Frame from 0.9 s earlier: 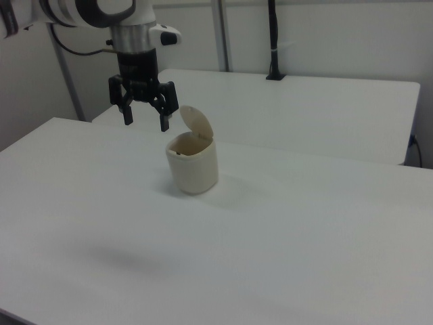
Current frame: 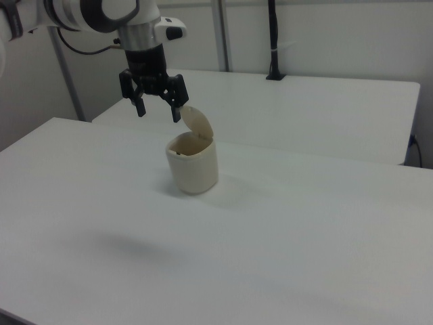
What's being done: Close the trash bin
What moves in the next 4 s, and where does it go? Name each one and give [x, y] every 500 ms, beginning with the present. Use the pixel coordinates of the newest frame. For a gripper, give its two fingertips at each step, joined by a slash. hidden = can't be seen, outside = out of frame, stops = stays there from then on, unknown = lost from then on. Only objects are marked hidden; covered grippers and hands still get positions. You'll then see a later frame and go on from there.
cream trash bin lid: [196, 123] [196, 123] [196, 123] [196, 123] [196, 123] [196, 123] [193, 134] [190, 144] [190, 144]
gripper: [177, 120]/[145, 116] [185, 96]/[165, 91] [183, 87]/[177, 85] [195, 91]/[191, 90] [199, 100]/[197, 99] [198, 101]/[196, 101] [187, 131]/[187, 131] [184, 144]/[184, 144] [176, 135]/[173, 135]

